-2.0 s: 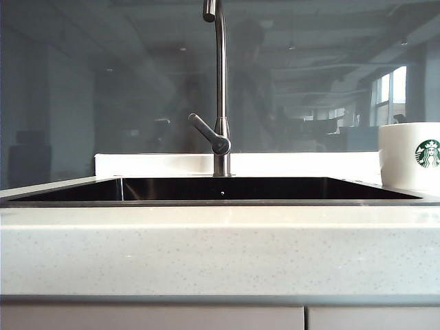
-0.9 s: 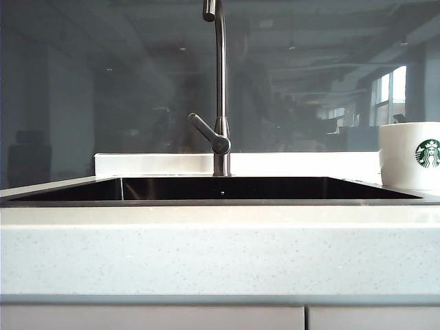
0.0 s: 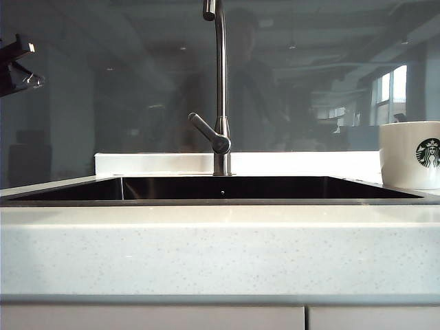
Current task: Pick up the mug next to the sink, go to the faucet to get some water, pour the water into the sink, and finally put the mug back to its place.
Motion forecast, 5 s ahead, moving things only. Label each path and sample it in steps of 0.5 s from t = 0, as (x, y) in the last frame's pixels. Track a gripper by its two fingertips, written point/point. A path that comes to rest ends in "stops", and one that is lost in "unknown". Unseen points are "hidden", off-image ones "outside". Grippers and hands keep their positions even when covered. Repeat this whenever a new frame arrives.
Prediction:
white Starbucks mug: (415, 155) (417, 153) (415, 144) (282, 71) (216, 60) (217, 49) stops
robot's left gripper: (42, 79)/(45, 78) (43, 79)/(46, 78) (46, 90)/(48, 89) (102, 124)/(104, 123) (163, 132)/(169, 125) (196, 127)/(203, 121) (195, 115)/(198, 111) (199, 116)/(201, 113) (197, 114)/(201, 109) (192, 114)/(196, 110) (192, 115)/(196, 110)
robot's right gripper: outside outside (439, 153)/outside (299, 80)/(302, 80) (243, 67)/(246, 67) (245, 61)/(248, 61) (245, 55)/(248, 55) stops

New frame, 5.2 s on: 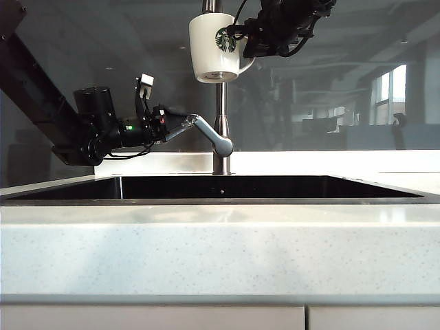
white Starbucks mug: (217, 48) (217, 49) (217, 49) (217, 49) (231, 58) (259, 74) (280, 88) (285, 84) (297, 74) (292, 64) (296, 66)
robot's left gripper: (193, 122)/(197, 117) (193, 122)/(197, 117) (186, 118)/(193, 115) (180, 113)/(186, 109) (166, 87)/(166, 85) (166, 55)/(166, 54) (166, 54)/(166, 52) (165, 44)/(165, 43) stops
robot's right gripper: (245, 55)/(248, 55) (245, 55)/(248, 56) (245, 55)/(248, 56) (245, 55)/(248, 55) (255, 57)/(258, 57) (284, 64)/(286, 62) (286, 64)/(287, 61) (278, 56)/(278, 53) (277, 47)/(276, 44) (260, 30)/(258, 27) (271, 31)/(271, 27)

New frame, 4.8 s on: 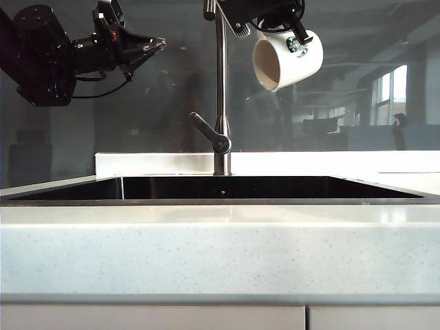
white Starbucks mug: (287, 60) (306, 72) (375, 74) (413, 127) (423, 148) (420, 149) (421, 155) stops
robot's left gripper: (165, 44)/(165, 42) (166, 44)/(165, 42) (169, 43)/(168, 41) (180, 40)/(180, 38) (180, 40)/(180, 38) (180, 40)/(180, 38) (180, 40)/(180, 38) (181, 40)/(180, 38) (181, 40)/(180, 38) (181, 40)/(180, 38) (181, 35)/(181, 32)
robot's right gripper: (261, 30)/(260, 27) (288, 48)/(291, 47) (432, 110)/(437, 110) outside outside outside outside outside outside outside outside

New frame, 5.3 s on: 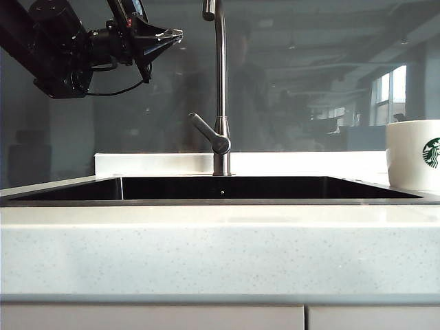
robot's left gripper: (182, 36)/(181, 33) (182, 37)/(182, 34) outside outside outside outside outside stops

